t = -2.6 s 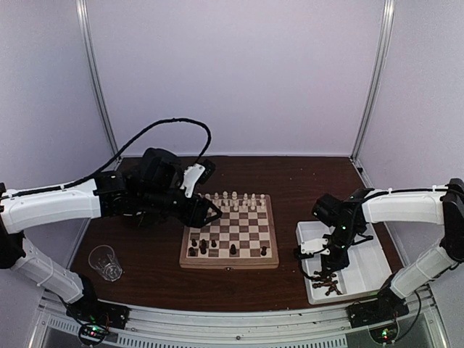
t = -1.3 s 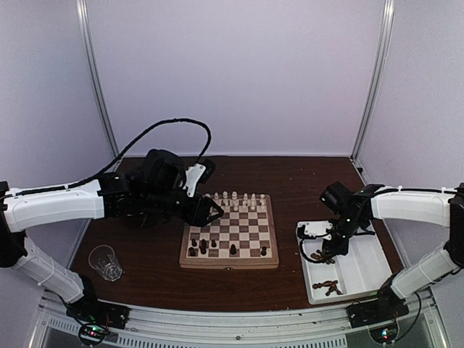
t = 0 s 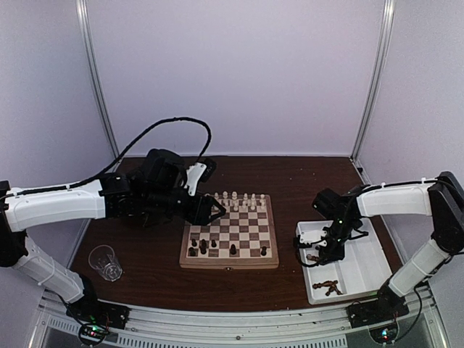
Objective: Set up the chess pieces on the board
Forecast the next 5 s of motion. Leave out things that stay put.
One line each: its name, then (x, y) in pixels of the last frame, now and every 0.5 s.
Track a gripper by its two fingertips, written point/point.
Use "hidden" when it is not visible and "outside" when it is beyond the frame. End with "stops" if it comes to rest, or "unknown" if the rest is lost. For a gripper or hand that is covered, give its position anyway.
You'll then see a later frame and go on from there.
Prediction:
dark chess knight: (313, 258) (312, 235) (307, 226) (306, 226) (306, 227) (288, 232) (265, 237) (252, 243) (253, 235) (257, 188) (265, 176)
dark chess pawn: (320, 260) (319, 237) (313, 229) (311, 229) (312, 230) (292, 235) (267, 242) (253, 248) (255, 240) (264, 192) (276, 179)
robot's left gripper: (213, 206)/(225, 212) (235, 217)/(247, 223) (275, 223)/(285, 228) (290, 226)/(299, 227) (299, 225)/(301, 225) (295, 220)/(297, 221) (262, 226)/(263, 227) (251, 238)/(252, 240) (252, 236)/(253, 238) (251, 182)/(252, 183) (258, 178)/(259, 178)
robot's right gripper: (322, 264)/(322, 259) (324, 244)/(324, 242) (315, 233)/(315, 231) (311, 232)/(311, 229) (311, 233)/(311, 231) (322, 234)/(323, 223) (328, 233)/(332, 223) (328, 234)/(331, 224) (327, 234)/(331, 224) (317, 184)/(319, 178) (298, 173)/(297, 172)

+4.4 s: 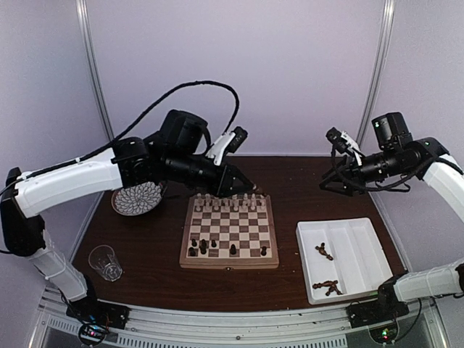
dark chess knight: (256, 189) (264, 177) (269, 177) (270, 178) (271, 177) (269, 178) (264, 188) (256, 211) (249, 235) (247, 246) (250, 250)
dark chess pawn: (262, 194) (274, 181) (280, 179) (281, 179) (281, 178) (285, 180) (300, 187) (312, 204) (324, 220) stops
robot's left gripper: (250, 187)/(252, 188) (257, 181)/(258, 182) (263, 176)/(264, 176) (265, 177)/(265, 177) (265, 177)/(266, 177) (265, 175)/(266, 175) (257, 186)/(259, 186) (247, 212)/(249, 213) (247, 233)/(249, 234) (247, 245)/(248, 246) (250, 247)/(251, 249)
robot's right gripper: (320, 186)/(323, 178) (301, 172)/(300, 171) (291, 176)/(287, 175) (288, 179)/(283, 179) (287, 182)/(284, 181) (285, 183)/(284, 183) (303, 191)/(303, 190) (324, 223)/(325, 222) stops

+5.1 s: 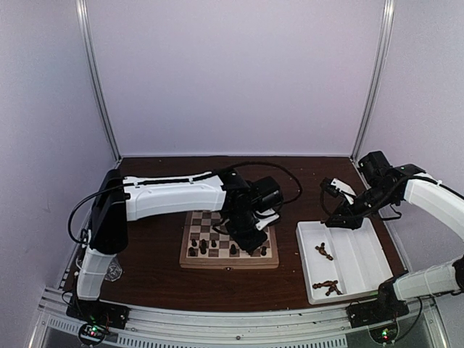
dark chess pawn: (326, 223) (326, 223) (326, 223) (326, 223) (326, 223) (321, 212) (315, 215) (314, 212) (315, 207) (317, 200) (318, 194)
robot's left gripper: (250, 248)/(252, 250) (255, 247)/(257, 249) (255, 250)/(256, 252) (254, 249)/(256, 252) (253, 241)/(259, 248) (283, 207)/(293, 209) (306, 206)/(312, 204) (309, 211)/(314, 209) (312, 210)/(314, 209) (314, 204)/(315, 203) (316, 193)/(316, 192)
robot's right gripper: (327, 224)/(328, 223) (327, 224)/(328, 223) (327, 224)/(328, 223) (327, 224)/(328, 223) (327, 225)/(328, 223) (324, 216)/(324, 214) (318, 219)/(318, 217) (315, 213)/(314, 211) (317, 214)/(316, 208) (333, 196)/(330, 190) (322, 197)/(319, 193)

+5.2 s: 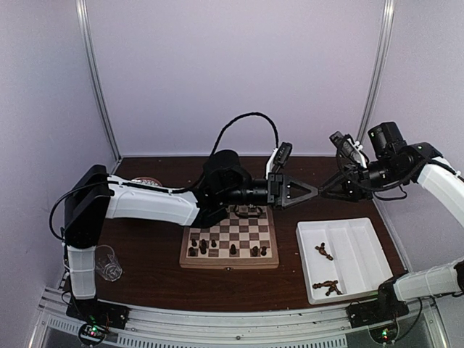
dark chess pawn: (319, 191) (317, 190) (316, 190) (315, 189) (311, 193) (290, 212) (271, 230) (265, 239) (265, 243) stops
robot's left gripper: (316, 193)/(316, 192) (315, 194)/(316, 193) (316, 194)/(316, 193) (314, 192)/(315, 190) (311, 194)/(313, 191) (229, 183)/(250, 182) (160, 187)/(189, 194) (157, 189)/(185, 194) (158, 195)/(187, 200) (160, 197)/(188, 202) (162, 198)/(190, 203)
robot's right gripper: (321, 194)/(318, 191) (319, 191)/(317, 189) (318, 188)/(318, 188) (318, 190)/(317, 187) (317, 190)/(317, 189) (291, 212)/(291, 210) (268, 231)/(269, 229) (266, 241)/(266, 239) (264, 242)/(264, 240) (264, 242)/(265, 240) (263, 240)/(264, 236)

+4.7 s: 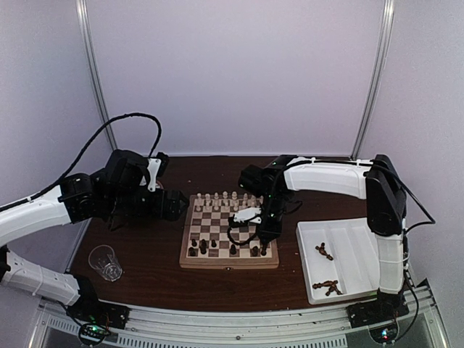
dark chess pawn: (320, 249) (320, 249) (320, 249) (320, 249) (319, 251) (319, 249) (315, 241) (313, 222) (315, 208) stops
dark chess pawn: (328, 256) (328, 256) (328, 256) (328, 256) (328, 256) (326, 253) (322, 243) (322, 224) (323, 213) stops
robot's left gripper: (160, 198)/(188, 203) (164, 197)/(191, 202) (181, 198)/(203, 202) (190, 197)/(211, 201) (190, 197)/(211, 201) (194, 196)/(213, 200) (248, 218)/(263, 223) (294, 220)/(305, 223) (302, 216)/(309, 217) (308, 207)/(312, 207) (310, 209)/(312, 210)
robot's right gripper: (264, 243)/(265, 239) (267, 231)/(267, 226) (324, 242)/(326, 237) (326, 253)/(328, 248) (326, 258)/(327, 253) (327, 259)/(328, 257) (325, 242)/(326, 239) (322, 229)/(323, 226) (323, 217)/(323, 215) stops

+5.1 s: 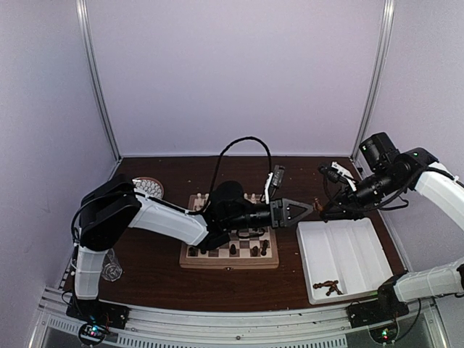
dark chess pawn: (315, 207) (315, 207) (273, 213) (235, 225) (218, 239) (221, 241) stops
dark chess pawn: (322, 212) (321, 210) (324, 221) (326, 227) stops
robot's left gripper: (310, 209)/(312, 209) (311, 208)/(311, 208) (284, 199)/(286, 199) (221, 236)/(223, 237) (217, 240)/(219, 242) (222, 245)/(224, 247) (221, 244)/(223, 246) (223, 241)/(226, 244) (222, 231)/(229, 238) (265, 192)/(276, 195) (305, 218)/(315, 218)
robot's right gripper: (321, 215)/(322, 214) (321, 214)/(322, 212) (327, 230)/(328, 228) (327, 230)/(328, 228) (327, 230)/(328, 228) (327, 230)/(328, 228) (327, 230)/(328, 228) (327, 231)/(328, 229) (327, 231)/(328, 229) (325, 231)/(325, 229) (324, 233)/(324, 231)

